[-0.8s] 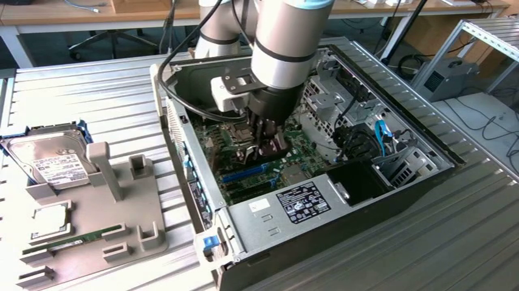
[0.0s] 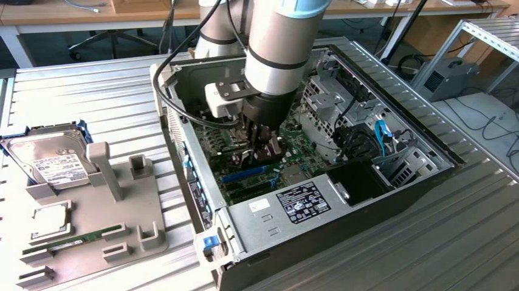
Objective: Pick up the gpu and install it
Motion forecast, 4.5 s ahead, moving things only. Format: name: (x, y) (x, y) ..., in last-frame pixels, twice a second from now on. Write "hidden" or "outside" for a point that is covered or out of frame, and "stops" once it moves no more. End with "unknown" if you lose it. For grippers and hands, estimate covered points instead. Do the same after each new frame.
small dark graphics card: (257, 156) (256, 157) (254, 159) (253, 160) (253, 160) (253, 160) (252, 161) stops

